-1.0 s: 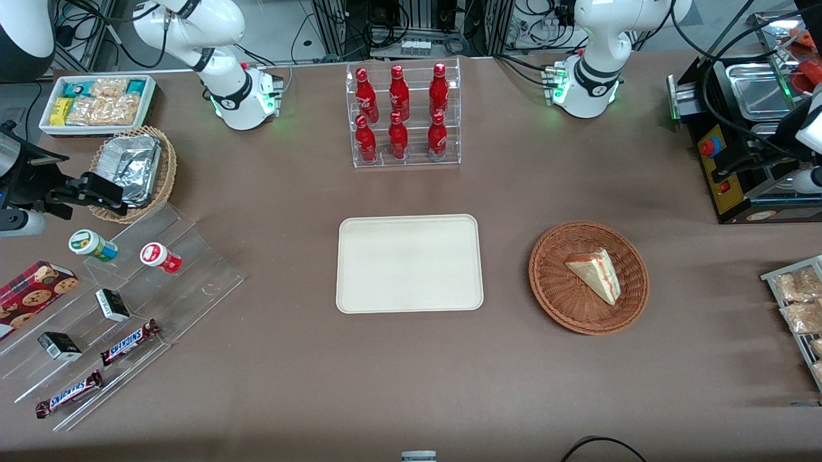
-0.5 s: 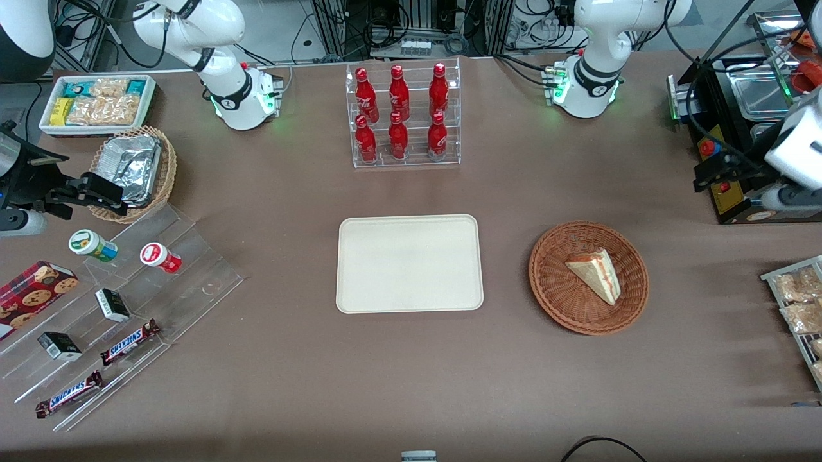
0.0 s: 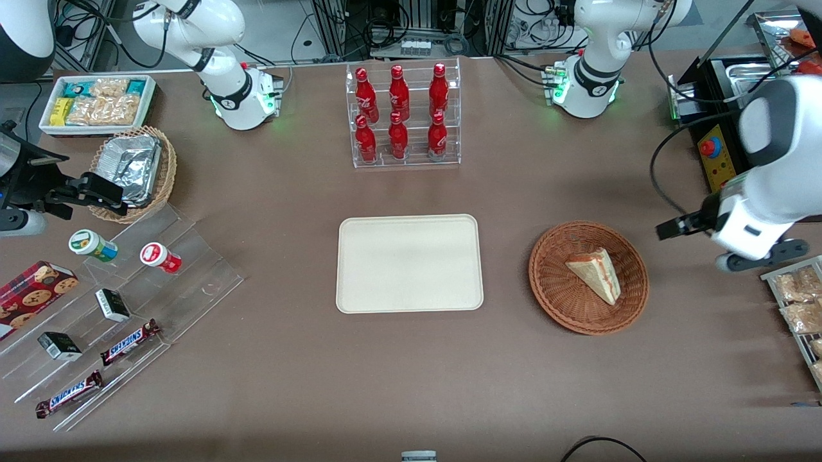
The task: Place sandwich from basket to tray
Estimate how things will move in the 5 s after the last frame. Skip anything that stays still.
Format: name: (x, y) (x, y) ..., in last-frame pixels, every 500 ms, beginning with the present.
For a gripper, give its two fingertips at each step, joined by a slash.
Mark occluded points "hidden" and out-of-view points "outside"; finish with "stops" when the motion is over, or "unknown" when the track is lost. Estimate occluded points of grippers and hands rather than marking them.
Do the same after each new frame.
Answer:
triangular sandwich: (596, 275) (596, 275) (596, 275) (596, 275) (596, 275) (597, 276) (568, 272) (529, 268) (475, 269) (442, 265) (438, 262)
gripper: (661, 235)/(704, 223) (629, 262)/(659, 237) (611, 278)/(633, 249) (598, 275)/(621, 248) (592, 274)/(613, 248) (596, 267)/(604, 257) (609, 254)/(614, 250) (537, 237)/(544, 235) (470, 247)/(476, 247) (440, 248)/(445, 247) (436, 249)/(443, 247)

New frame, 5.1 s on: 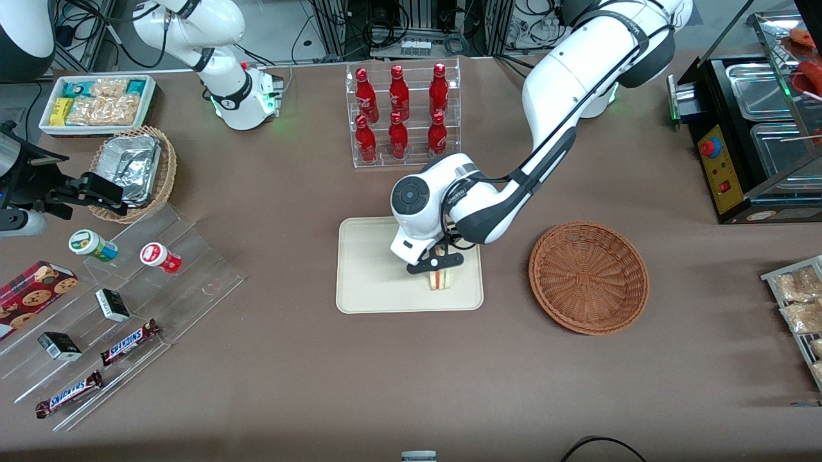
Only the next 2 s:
gripper: (434, 249)/(444, 247) (423, 257)/(455, 249) (502, 251)/(544, 233) (604, 223)/(655, 208) (689, 200)/(745, 190)

